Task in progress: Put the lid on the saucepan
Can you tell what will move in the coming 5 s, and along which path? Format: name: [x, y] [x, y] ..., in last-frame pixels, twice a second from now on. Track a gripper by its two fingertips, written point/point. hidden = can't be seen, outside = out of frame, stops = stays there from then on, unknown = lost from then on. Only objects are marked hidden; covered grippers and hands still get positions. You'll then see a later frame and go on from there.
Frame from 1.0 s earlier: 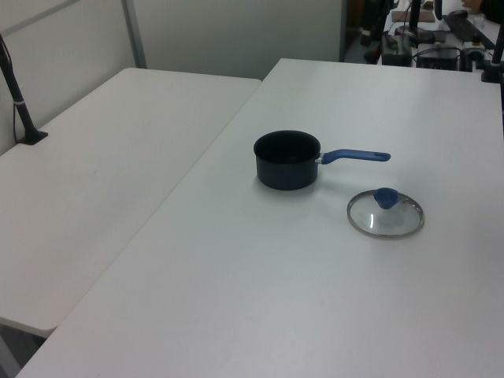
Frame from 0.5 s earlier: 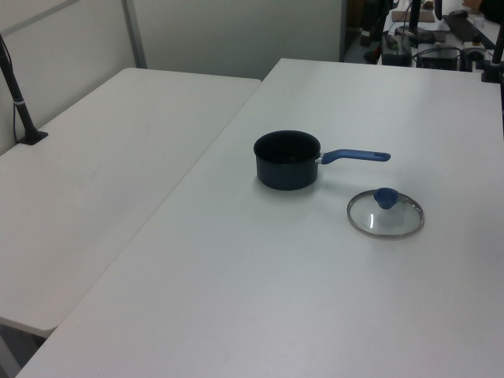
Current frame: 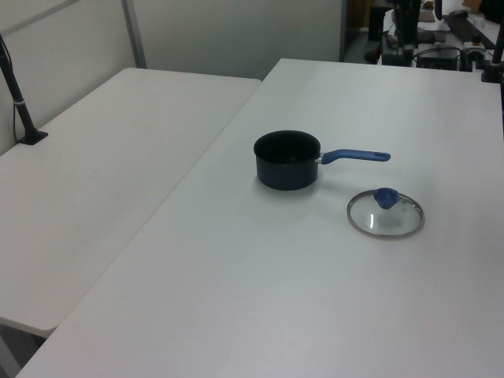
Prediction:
glass lid with blue knob: [385, 212] [385, 212] [385, 212] [385, 212] [385, 210] [385, 200] [338, 123] [309, 114] [295, 133] [288, 137] [287, 142]
gripper: [406, 48]/[411, 60] [429, 116]/[433, 137] [400, 187]/[397, 211] [389, 183]/[387, 207] [387, 193]/[386, 210] [387, 181]/[388, 200] [344, 102]/[336, 115] [318, 97]/[306, 107] [304, 120]/[289, 131] [300, 122]/[284, 131] [299, 126]/[283, 136]

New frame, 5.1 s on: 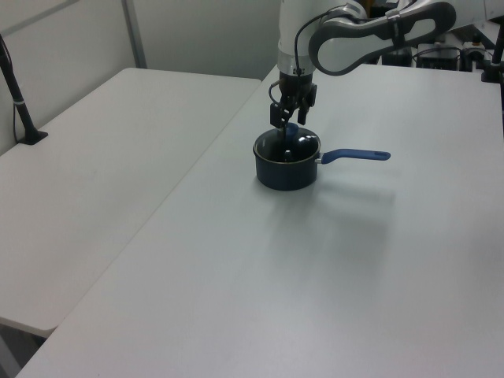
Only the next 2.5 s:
gripper: [300, 125]/[283, 136] [304, 117]/[281, 131] [349, 58]/[323, 70] [401, 43]/[376, 57] [389, 37]/[377, 53] [389, 37]/[378, 52]

